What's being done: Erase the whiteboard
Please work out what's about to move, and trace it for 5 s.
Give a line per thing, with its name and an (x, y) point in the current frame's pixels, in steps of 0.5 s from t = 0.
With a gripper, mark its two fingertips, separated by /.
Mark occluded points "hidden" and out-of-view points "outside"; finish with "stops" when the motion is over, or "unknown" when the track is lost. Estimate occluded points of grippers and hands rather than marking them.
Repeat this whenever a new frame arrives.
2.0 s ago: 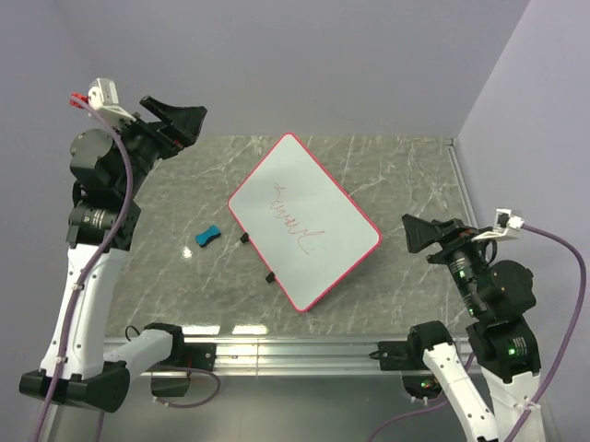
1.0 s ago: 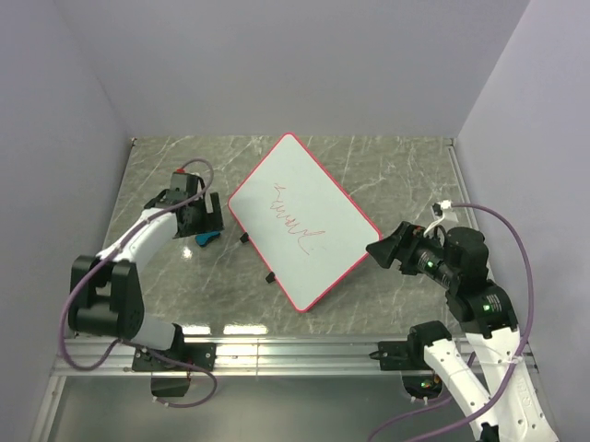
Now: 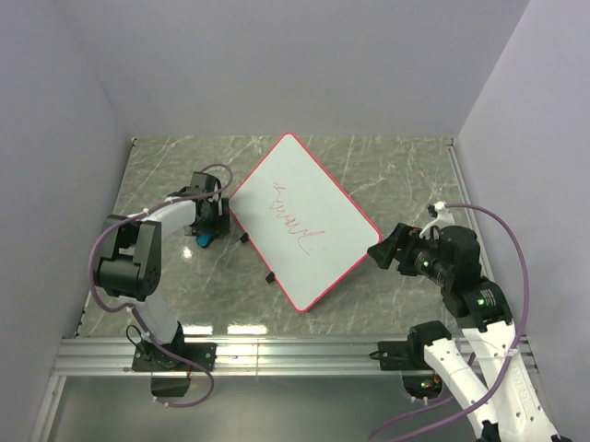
blue eraser: (207, 237) (207, 239) hidden hidden (320, 220) (325, 238) (317, 250) (333, 240) (305, 242) (303, 241) (290, 236)
robot's left gripper: (199, 234)/(225, 232) (200, 245)/(223, 242) (211, 237)/(216, 236) (230, 225)/(232, 225) (322, 226)/(324, 226) (330, 241)/(331, 241) (315, 260)/(316, 259) (332, 245)/(334, 245) (302, 251)/(303, 250) (311, 247)/(313, 247) (302, 240)/(303, 239)
robot's right gripper: (369, 248)/(393, 253) (371, 248)/(395, 253) (364, 223)/(388, 227) (348, 214)/(366, 216) (353, 214)/(353, 214) (357, 220)/(357, 220) (359, 221)/(359, 221) stops

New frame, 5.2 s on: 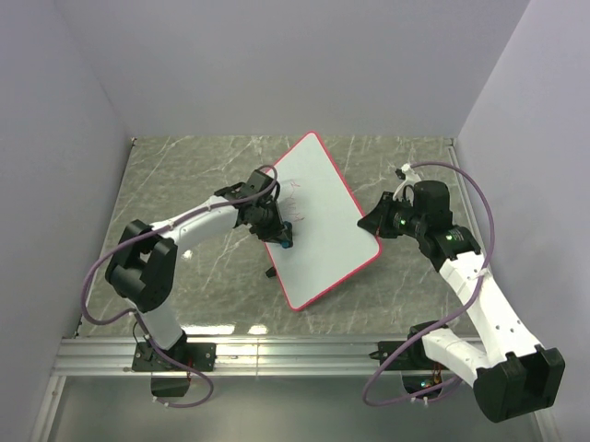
blue eraser: (286, 235) (280, 229) (273, 221) (270, 214) (303, 187) (311, 179) (300, 186) (319, 168) (283, 190) (286, 185) (305, 169)
robot's left gripper: (287, 242)/(289, 242) (301, 227)/(303, 226) (309, 208)/(310, 207) (270, 221)/(272, 220) (319, 171)/(320, 170) (307, 191)/(308, 190) (292, 202)/(293, 202) (319, 174)/(321, 173) (275, 203)/(276, 203) (284, 183)/(285, 183) (311, 173)/(312, 172)

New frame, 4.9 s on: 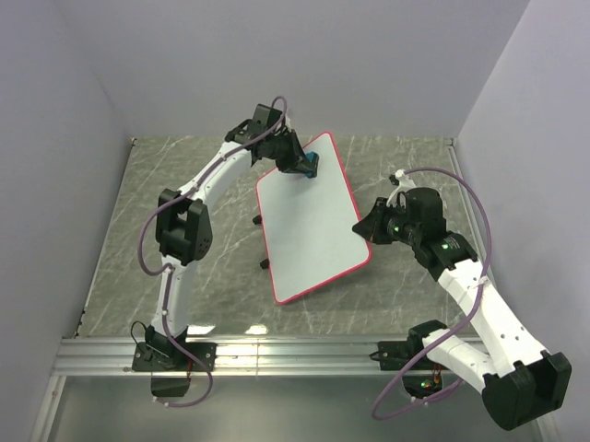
blue eraser: (312, 165) (280, 184) (280, 181) (301, 167) (283, 179) (260, 169) (216, 225) (225, 246) stops
robot's left gripper: (312, 171)/(313, 171) (271, 198)/(272, 197) (290, 177)/(291, 177) (303, 172)/(305, 171) (285, 189)/(287, 188) (257, 163)/(259, 162) (211, 230)/(215, 228) (201, 254)/(222, 244) (195, 198)/(224, 184) (182, 151)/(213, 138) (181, 125)/(212, 112)
robot's right gripper: (355, 228)/(357, 228) (354, 228)/(356, 228) (354, 227)/(355, 227) (354, 227)/(355, 227) (354, 227)/(355, 227) (352, 227)/(356, 227) (343, 231)/(366, 229) (359, 229)/(384, 225) (369, 245)/(392, 240) (372, 265)/(395, 260) (382, 280)/(405, 276)

